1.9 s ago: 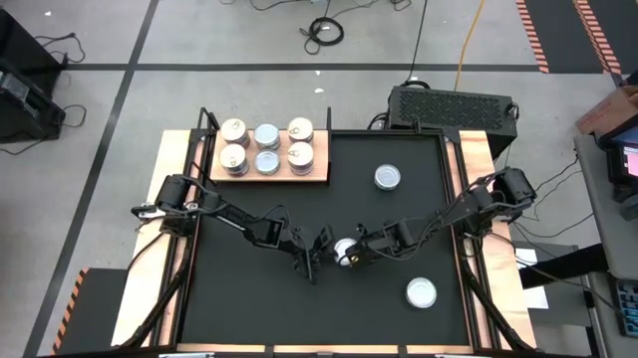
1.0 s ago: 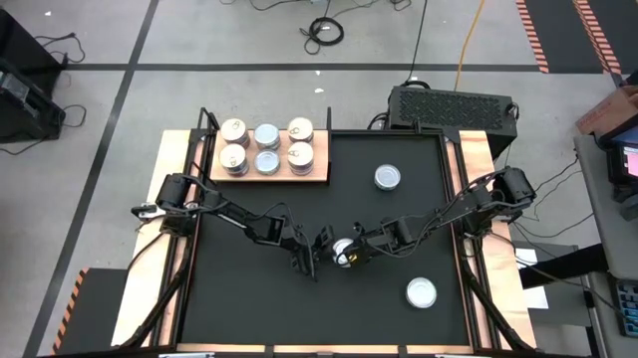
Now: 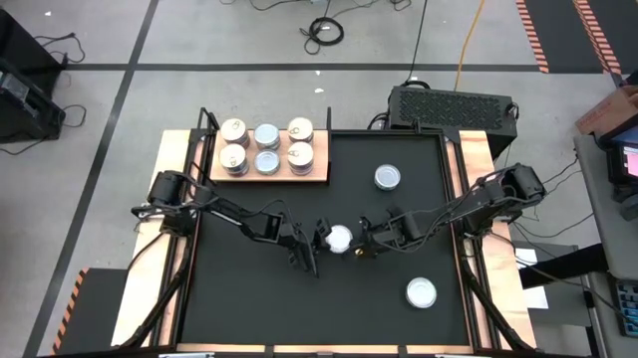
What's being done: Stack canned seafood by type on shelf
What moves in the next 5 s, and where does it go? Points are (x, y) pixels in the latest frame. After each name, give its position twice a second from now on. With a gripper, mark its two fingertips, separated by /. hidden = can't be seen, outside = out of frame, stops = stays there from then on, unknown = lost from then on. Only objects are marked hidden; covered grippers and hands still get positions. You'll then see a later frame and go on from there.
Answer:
silver seafood can: (338, 239) (312, 204) (282, 176) (267, 162) stops
silver seafood can: (387, 178) (387, 178) (387, 178) (387, 178) (387, 178) (387, 178) (387, 178) (387, 178) (387, 178) (381, 184) (365, 197)
left gripper: (340, 233)/(333, 252) (311, 197)/(307, 217) (283, 170)/(284, 189) (269, 155)/(279, 176) (267, 149)/(285, 174) (266, 148)/(287, 174) (265, 159)/(280, 181) (289, 195)/(294, 208) (304, 216)/(302, 225) (306, 217)/(304, 225) (309, 219)/(307, 227)
right gripper: (350, 242)/(354, 258) (351, 240)/(355, 256) (351, 240)/(355, 256) (351, 240)/(355, 256) (351, 240)/(355, 256) (351, 240)/(355, 256) (351, 238)/(355, 254) (368, 194)/(370, 212) (379, 167)/(383, 186) (374, 173)/(383, 191) (361, 187)/(368, 207)

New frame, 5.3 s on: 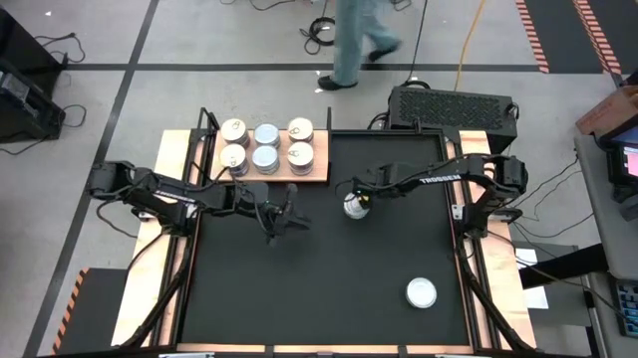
silver seafood can: (356, 206) hidden hidden (356, 205) (349, 209) (339, 215) (334, 217) (331, 215) (322, 206) (308, 197) (288, 166)
left gripper: (311, 220)/(309, 228) (321, 226)/(318, 233) (324, 224)/(321, 232) (326, 221)/(323, 229) (329, 216)/(325, 228) (331, 212)/(327, 229) (332, 209)/(328, 229) (331, 207)/(327, 227) (322, 200)/(318, 219) (307, 191)/(302, 210) (287, 161)/(288, 180)
right gripper: (353, 195)/(359, 217) (350, 195)/(354, 218) (349, 195)/(352, 217) (351, 195)/(354, 218) (347, 200)/(350, 222) (340, 205)/(343, 227) (336, 208)/(339, 230) (337, 207)/(340, 230) (343, 210)/(346, 229) (346, 214)/(349, 233) (346, 221)/(349, 239)

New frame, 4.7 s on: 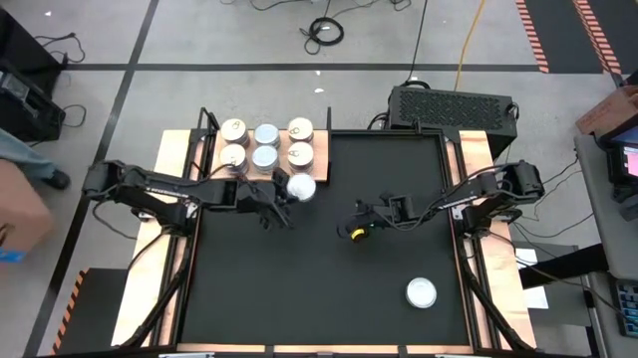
silver seafood can: (301, 188) (279, 151) (264, 124) (265, 128) stops
left gripper: (300, 182)/(296, 202) (278, 147)/(282, 166) (262, 118)/(274, 136) (262, 121)/(275, 139) (262, 122)/(276, 140) (262, 122)/(277, 140) (267, 123)/(274, 135) (273, 130)/(276, 139) (280, 142)/(281, 150) (287, 154)/(287, 160) (287, 168)/(286, 174)
right gripper: (346, 217)/(349, 235) (346, 224)/(349, 242) (347, 227)/(350, 245) (347, 227)/(350, 245) (347, 227)/(350, 245) (347, 227)/(350, 245) (348, 221)/(355, 238) (355, 226)/(365, 243) (366, 239)/(377, 257) (377, 253)/(389, 271) (387, 265)/(402, 281)

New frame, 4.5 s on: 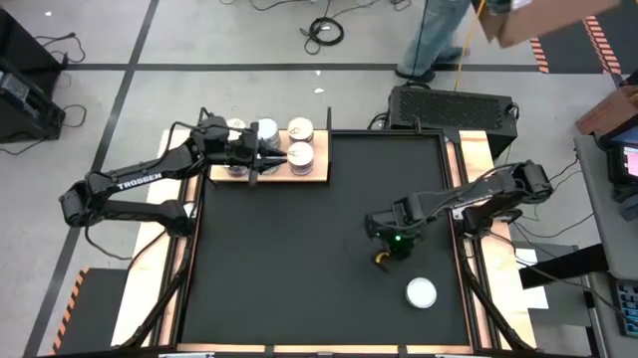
silver seafood can: (421, 292) (421, 293) (421, 293) (421, 293) (412, 290) (402, 287) (399, 285) (398, 285) hidden hidden (393, 279)
left gripper: (287, 154)/(287, 160) (287, 168)/(286, 174) (286, 182)/(285, 189) (286, 196)/(284, 203) (287, 197)/(285, 204) (287, 198)/(285, 205) (288, 198)/(285, 205) (287, 202)/(284, 209) (290, 200)/(288, 207) (294, 202)/(293, 208) (296, 202)/(295, 208)
right gripper: (377, 253)/(389, 271) (387, 265)/(402, 281) (397, 277)/(416, 291) (407, 289)/(430, 301) (398, 285)/(420, 297) (388, 281)/(410, 292) (383, 276)/(405, 287) (385, 277)/(407, 293) (381, 274)/(402, 292) (379, 273)/(401, 291) (378, 271)/(400, 286)

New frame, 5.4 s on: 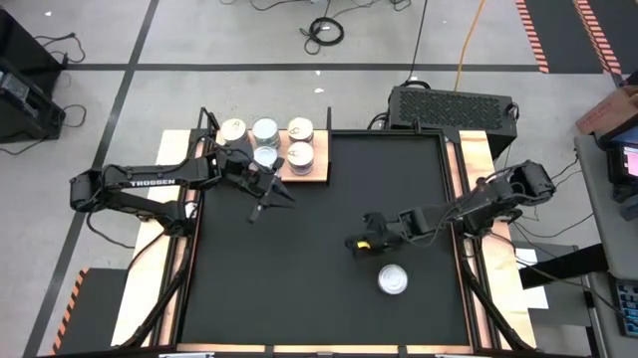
silver seafood can: (393, 279) (393, 279) (392, 279) (359, 264) (332, 252) stops
left gripper: (296, 201)/(295, 208) (298, 198)/(297, 204) (298, 199)/(296, 205) (298, 202)/(296, 208) (297, 206)/(295, 211) (296, 214)/(293, 220) (304, 230)/(300, 241) (319, 240)/(313, 256) (334, 244)/(328, 265) stops
right gripper: (348, 241)/(357, 258) (380, 271)/(402, 287) (381, 272)/(401, 289) (357, 256)/(369, 274) (337, 242)/(343, 261) (326, 229)/(334, 252) (326, 219)/(343, 248) (334, 225)/(358, 258) (342, 238)/(366, 273) (345, 233)/(364, 271) (347, 229)/(363, 268)

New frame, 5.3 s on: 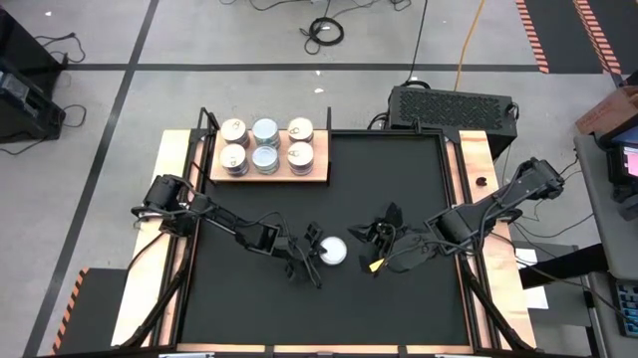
silver seafood can: (333, 251) (330, 247) (319, 229) (306, 208) (270, 176) (263, 157) stops
left gripper: (335, 244)/(328, 264) (332, 241)/(325, 260) (320, 224)/(314, 243) (306, 204)/(301, 223) (270, 172)/(271, 191) (265, 154)/(274, 173) (264, 152)/(276, 172) (264, 150)/(277, 171) (264, 148)/(278, 169) (278, 162)/(284, 173) (296, 180)/(296, 184)
right gripper: (348, 229)/(363, 267) (349, 228)/(363, 267) (349, 228)/(363, 267) (349, 228)/(363, 267) (348, 219)/(360, 260) (347, 210)/(356, 250) (347, 208)/(355, 249) (346, 207)/(354, 247) (346, 207)/(354, 247) (341, 212)/(351, 250) (334, 215)/(346, 252)

